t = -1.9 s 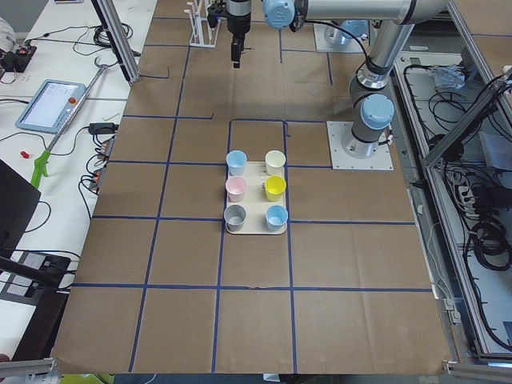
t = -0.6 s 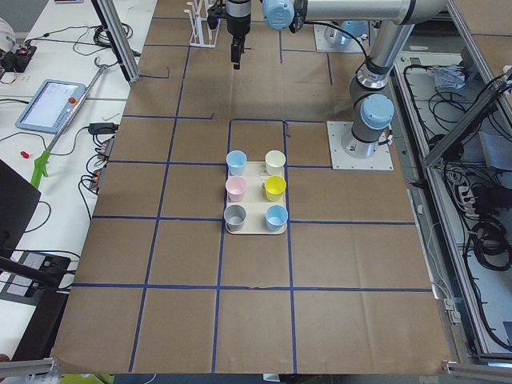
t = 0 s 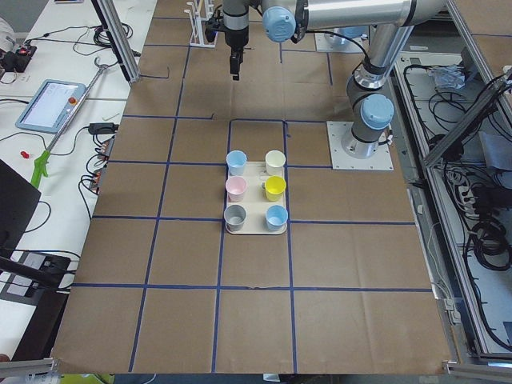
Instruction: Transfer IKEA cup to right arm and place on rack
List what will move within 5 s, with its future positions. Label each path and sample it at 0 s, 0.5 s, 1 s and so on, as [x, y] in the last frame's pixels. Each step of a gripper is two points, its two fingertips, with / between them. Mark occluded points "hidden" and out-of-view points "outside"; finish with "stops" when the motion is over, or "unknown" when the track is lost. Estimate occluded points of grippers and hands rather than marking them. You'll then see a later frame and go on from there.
light blue cup: [237, 162] [237, 162] [237, 162] [237, 162] [237, 162] [237, 163] [237, 164] [235, 164] [230, 160] [217, 145] [199, 119]
robot's left gripper: [237, 80]/[240, 64] [239, 108]/[242, 90] [241, 132]/[243, 113] [236, 148]/[239, 129] [233, 157]/[236, 138] [236, 164]/[239, 145] [238, 163]/[240, 147] [238, 158]/[239, 154] [232, 152]/[232, 151] [220, 136]/[220, 136] [207, 119]/[207, 118]

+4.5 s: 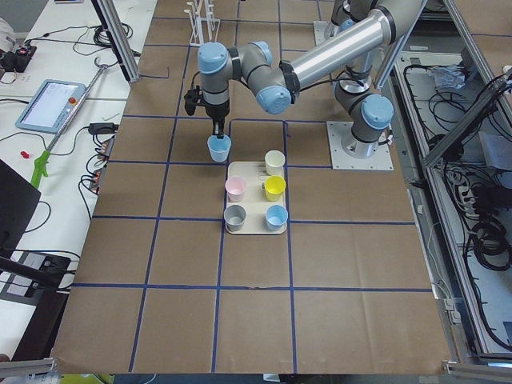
light blue cup: [219, 148] [201, 121] [182, 94] [170, 69] [175, 49] [187, 37] [196, 28] [198, 26] stops
robot's left gripper: [221, 138]/[221, 137] [209, 121]/[209, 120] [187, 91]/[187, 91] [173, 60]/[174, 60] [184, 47]/[185, 46] [198, 35]/[199, 34] [207, 29]/[208, 29] [209, 27]/[209, 26] stops
robot's right gripper: [244, 2]/outside [237, 2]/outside [232, 8]/[235, 1] [221, 7]/[228, 7] outside/[221, 6] outside/[217, 6] [207, 3]/[218, 22] [204, 7]/[214, 24] [199, 11]/[209, 28] [194, 12]/[205, 29] [191, 14]/[202, 31]

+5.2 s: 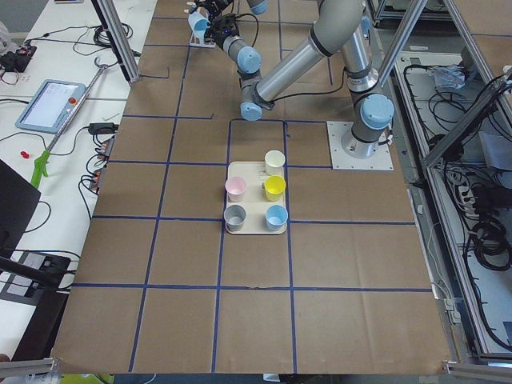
light blue cup: [199, 25] [199, 25] [199, 24] [196, 20] [193, 17] hidden hidden hidden hidden hidden [185, 7]
robot's left gripper: [209, 25]/[209, 25] [209, 25]/[209, 25] [208, 24]/[210, 24] [205, 24]/[212, 21] [198, 30]/[214, 24] [185, 47]/[200, 38] [155, 65]/[166, 50] [158, 83]/[165, 65] [189, 86]/[192, 69] [214, 77]/[217, 60] [243, 83]/[244, 66]
robot's right gripper: [191, 15]/[202, 32] [191, 19]/[202, 35] [192, 22]/[200, 34] [191, 21]/[200, 33] [188, 16]/[196, 29] outside/[185, 12] outside outside outside [177, 3]/outside [179, 6]/[180, 0]

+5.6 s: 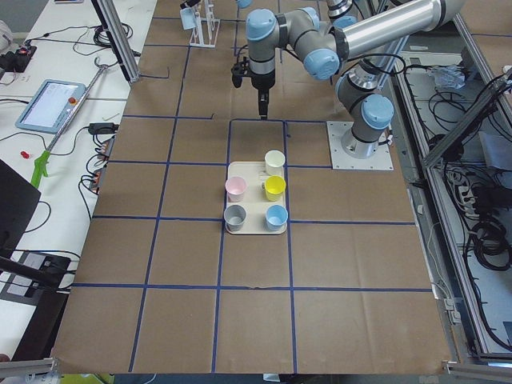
cream cup: [275, 162] [275, 162] [275, 162] [275, 163] [275, 163] [275, 164] [274, 165] [258, 154] [237, 137] [213, 114] [189, 91]
robot's left gripper: [264, 119]/[265, 101] [275, 146]/[276, 128] [276, 151]/[276, 133] [274, 158]/[274, 139] [274, 162]/[274, 144] [277, 165]/[277, 149] [275, 160]/[275, 158] [262, 152]/[262, 151] [235, 131]/[235, 130] [208, 107]/[208, 106] [191, 83]/[191, 82]
robot's right gripper: [182, 7]/outside [180, 1]/outside outside outside outside/[206, 5] outside/[213, 9] stops

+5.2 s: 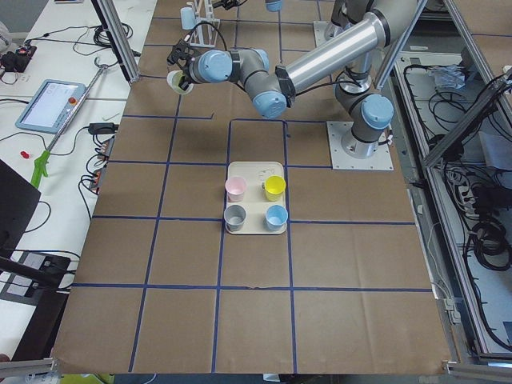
cream cup: [180, 82] [182, 66] [185, 50] [191, 37] [200, 33] [201, 32] stops
robot's left gripper: [186, 75]/[186, 74] [175, 58]/[176, 57] [184, 42]/[185, 42] [201, 38]/[202, 38] [211, 32]/[211, 32] stops
robot's right gripper: outside/[213, 7] outside/[213, 7] outside/[213, 8] outside/[213, 16] [204, 7]/[213, 26] [204, 13]/[213, 31] [201, 13]/[211, 32] [198, 18]/[208, 36] [195, 20]/[206, 38] [195, 22]/[205, 40] [195, 26]/[203, 39]

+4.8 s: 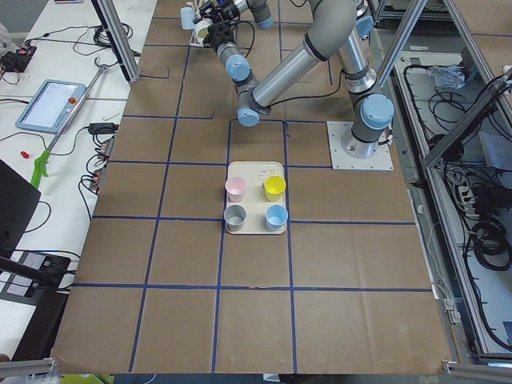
cream cup: [203, 30] [203, 30] [203, 30] [202, 27] [199, 18] [196, 9] hidden hidden hidden hidden hidden
robot's left gripper: [212, 30]/[213, 30] [212, 30]/[213, 29] [205, 32]/[214, 28] [200, 35]/[219, 27] [192, 46]/[211, 36] [177, 61]/[192, 46] [177, 85]/[184, 66] [191, 89]/[193, 71] [204, 77]/[205, 60] [214, 75]/[214, 58] [228, 74]/[227, 57]
robot's right gripper: [195, 23]/[204, 40] [195, 26]/[202, 38] [195, 25]/[203, 38] [195, 25]/[202, 38] [193, 21]/[200, 34] [187, 4]/[193, 15] outside outside outside outside outside

